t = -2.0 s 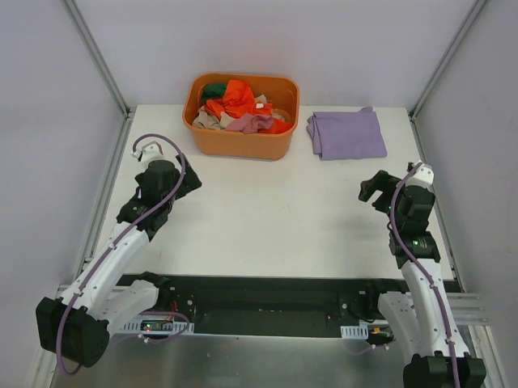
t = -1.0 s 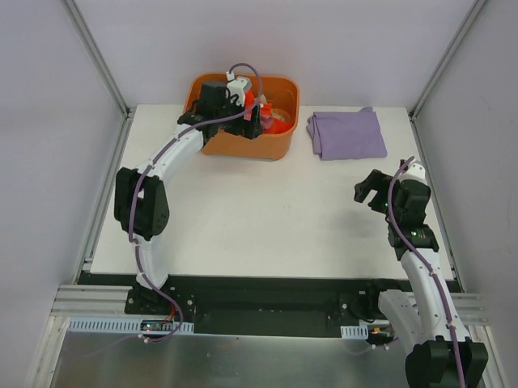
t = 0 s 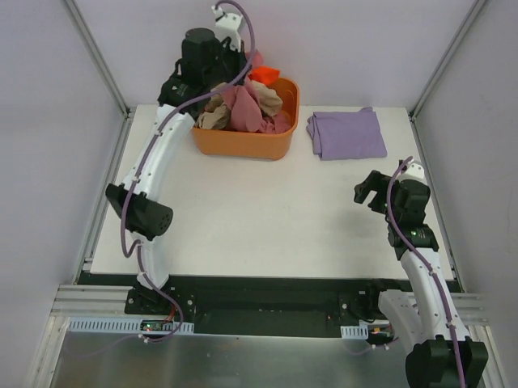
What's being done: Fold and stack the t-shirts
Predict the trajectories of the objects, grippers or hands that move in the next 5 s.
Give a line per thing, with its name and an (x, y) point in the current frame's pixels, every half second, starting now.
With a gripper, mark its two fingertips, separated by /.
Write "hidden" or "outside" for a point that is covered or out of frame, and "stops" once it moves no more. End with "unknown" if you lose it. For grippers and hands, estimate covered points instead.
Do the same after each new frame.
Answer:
pink t-shirt: (251, 105) (248, 103) (244, 113) (227, 142) (233, 179) (239, 215) (256, 214) (266, 221) stops
beige t-shirt: (236, 108) (225, 107) (224, 109) (235, 108) stops
orange t-shirt: (254, 82) (243, 80) (239, 82) stops
robot's left gripper: (251, 64)/(252, 64) (235, 16)/(236, 16) (255, 26)/(255, 26) (236, 33)/(237, 34) (262, 148)/(263, 148) (274, 195)/(274, 195) (340, 227)/(341, 228) (283, 191)/(307, 200) (189, 232)/(214, 222) (211, 234)/(211, 234) (209, 234)/(209, 234)
robot's right gripper: (357, 186)/(382, 194) (357, 186)/(383, 193) (357, 185)/(382, 192) (355, 183)/(379, 190) (341, 182)/(360, 190) (334, 179)/(351, 182) (336, 183)/(356, 186) (345, 184)/(367, 190) (295, 199)/(317, 192) (254, 178)/(276, 172) (219, 190)/(238, 176)

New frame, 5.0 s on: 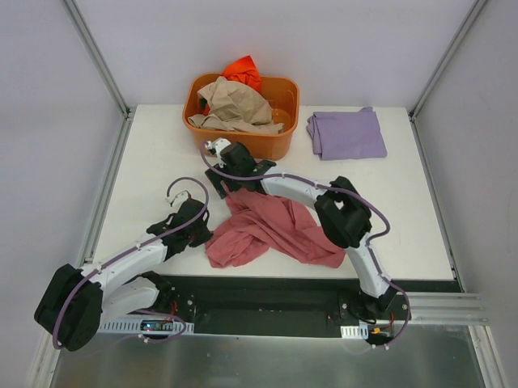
pink t-shirt: (266, 221) (269, 216) (278, 191) (296, 163) (311, 177) (323, 198) (328, 202) (328, 202) (319, 203) (304, 204) (298, 201)
robot's left gripper: (209, 234)/(209, 234) (204, 226)/(204, 226) (184, 179)/(185, 179) (164, 134)/(164, 134) (185, 138)/(187, 139) (187, 185)/(216, 182) (206, 226)/(228, 221) (223, 231)/(231, 228) (226, 225)/(227, 224) (182, 206)/(182, 206) (184, 207)/(184, 207)
robot's right gripper: (219, 189)/(237, 176) (246, 180)/(247, 179) (320, 127)/(321, 126) (373, 94)/(375, 93) (387, 93)/(388, 93) (337, 147)/(365, 145) (351, 183)/(380, 190) (354, 191)/(382, 199) (352, 194)/(380, 201) (328, 236)/(355, 240) (324, 212)/(350, 216)

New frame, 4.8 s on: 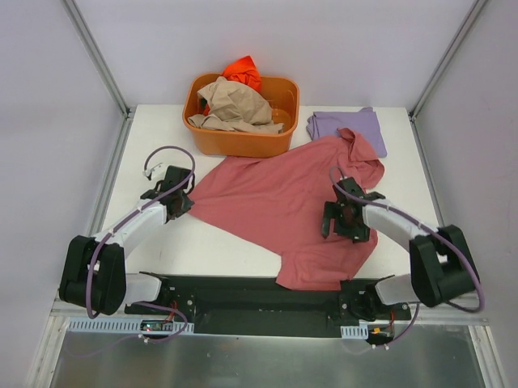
pink t-shirt: (298, 203) (298, 198) (298, 193) (298, 188) (298, 188) (297, 188) (292, 180) (297, 147) (303, 150) (295, 193) (278, 243)
robot's left gripper: (182, 207)/(182, 207) (188, 205)/(188, 205) (189, 205)/(189, 205) (189, 206)/(189, 206) (189, 207)/(190, 207) (189, 207)/(190, 206) (191, 186)/(191, 186) (175, 119)/(175, 118) (120, 92)/(121, 91) (123, 72)/(124, 72) (189, 162)/(189, 162)
robot's right gripper: (326, 236)/(353, 240) (324, 184)/(350, 186) (324, 241)/(352, 237) (329, 261)/(347, 260) (330, 261)/(341, 261) (335, 259)/(335, 259) (353, 199)/(353, 199) (421, 108)/(421, 108) (499, 80)/(499, 80) (490, 56)/(490, 56) (352, 141)/(352, 141)

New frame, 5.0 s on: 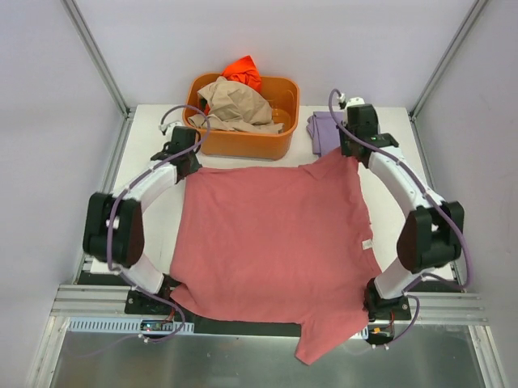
robot's left gripper: (190, 167)/(190, 167) (193, 168)/(193, 168) (187, 173)/(188, 173) (184, 188)/(184, 187) (175, 197)/(177, 196) (163, 194)/(189, 180) (187, 198)/(210, 185) (182, 201)/(206, 189) stops
robot's right gripper: (349, 146)/(349, 146) (338, 154)/(338, 154) (346, 172)/(346, 172) (348, 202)/(348, 202) (349, 225)/(350, 225) (328, 231)/(354, 229) (286, 239)/(298, 234) (296, 236)/(306, 232) (307, 230)/(309, 229) (300, 238)/(301, 238) (296, 229)/(319, 225)

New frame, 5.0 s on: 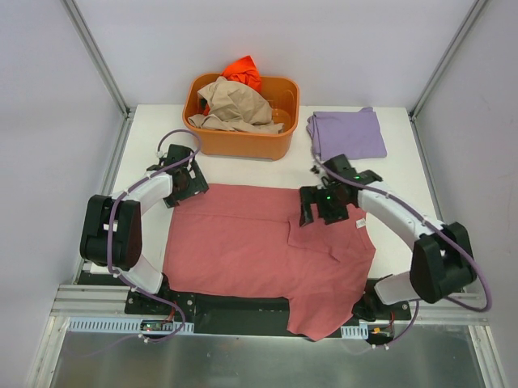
pink t-shirt: (274, 250) (274, 246) (280, 226) (284, 221) (284, 221) (284, 221) (285, 220) (287, 219) (288, 219) stops
robot's left gripper: (179, 202)/(203, 191) (179, 204)/(203, 192) (183, 191)/(206, 179) (179, 189)/(201, 176) (181, 225)/(205, 210) (177, 266)/(193, 255) (186, 267)/(191, 263) (191, 251)/(191, 251) (196, 234)/(196, 234) stops
robot's right gripper: (301, 225)/(325, 223) (323, 206)/(346, 214) (327, 186)/(349, 194) (333, 183)/(356, 189) (340, 189)/(365, 196) (339, 195)/(364, 203) (338, 196)/(363, 203) (325, 214)/(352, 217) (316, 285)/(339, 275) (330, 293)/(344, 285) (338, 284)/(338, 284)

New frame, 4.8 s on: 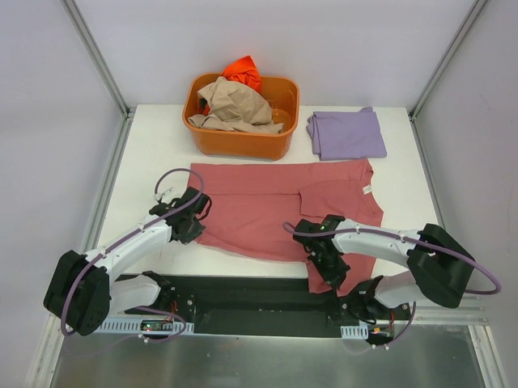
pink t-shirt: (288, 217) (287, 210) (284, 204) (282, 198) (282, 195) (282, 195) (282, 195) (283, 194) (283, 197) (279, 203) (278, 205)
robot's left gripper: (194, 235)/(194, 234) (191, 232)/(192, 232) (192, 215)/(192, 215) (194, 202)/(194, 202) (193, 193)/(193, 192) (180, 192)/(202, 176) (195, 198)/(217, 185) (194, 204)/(217, 191) (194, 214)/(216, 200) (190, 226)/(214, 212) (207, 194)/(230, 184)
robot's right gripper: (336, 289)/(336, 289) (337, 254)/(337, 254) (339, 207)/(339, 207) (340, 186)/(340, 186) (340, 178)/(340, 178) (329, 174)/(353, 165) (326, 197)/(350, 188) (356, 175)/(382, 172) (353, 179)/(380, 182) (335, 202)/(360, 209) (333, 201)/(357, 210)

